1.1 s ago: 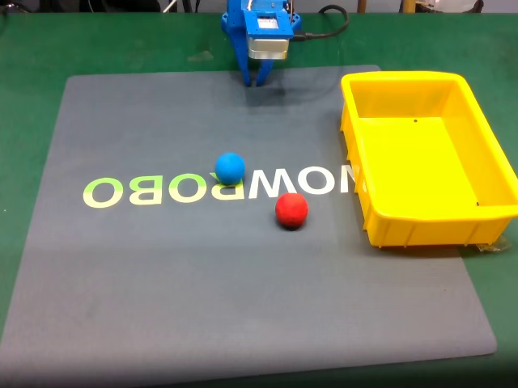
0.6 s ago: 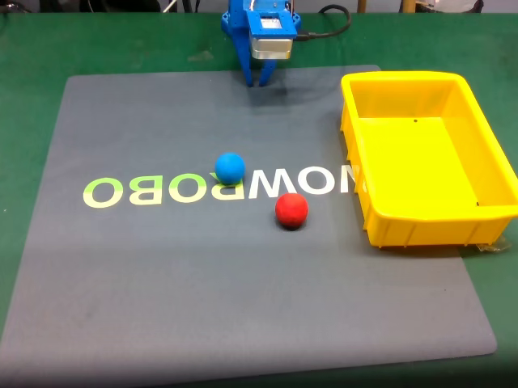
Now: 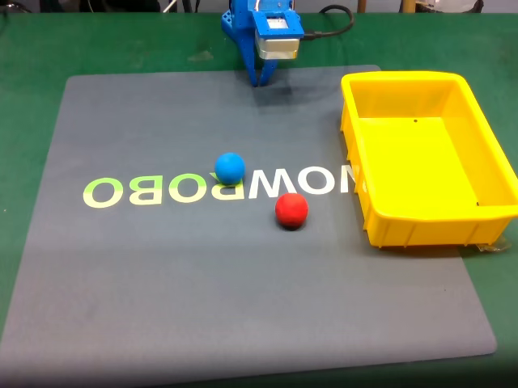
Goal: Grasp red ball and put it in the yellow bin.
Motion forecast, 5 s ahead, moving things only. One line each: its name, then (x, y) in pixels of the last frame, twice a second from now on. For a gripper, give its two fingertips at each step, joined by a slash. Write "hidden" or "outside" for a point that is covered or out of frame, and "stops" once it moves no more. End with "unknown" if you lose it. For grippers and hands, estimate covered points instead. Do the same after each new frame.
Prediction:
red ball: (291, 210) (291, 210) (291, 210) (291, 210) (291, 210) (291, 210) (291, 210) (292, 209) (287, 189) (327, 89) (425, 61)
blue robot gripper: (255, 85)/(262, 84) (252, 84)/(274, 83) (240, 85)/(295, 84) (235, 126)/(296, 124) (248, 164)/(305, 159) (260, 201)/(313, 194) (270, 227)/(318, 219) (279, 230)/(305, 226) (271, 209)/(302, 205) (312, 109)/(345, 108) (418, 79)/(445, 73)

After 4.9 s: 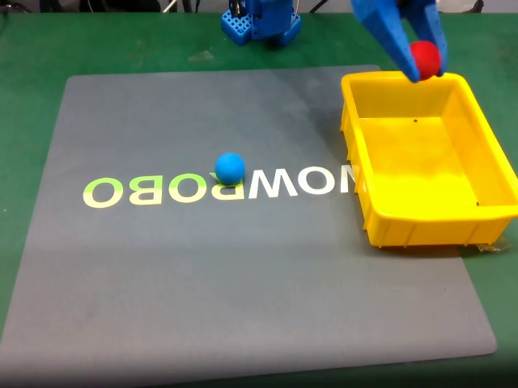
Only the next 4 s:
red ball: (422, 60) (434, 65) (452, 143) (463, 179) stops
blue robot gripper: (415, 80)/(440, 75) (430, 77)/(466, 65) (381, 64)/(427, 51) (292, 70)/(316, 69) (258, 86)/(266, 86) stops

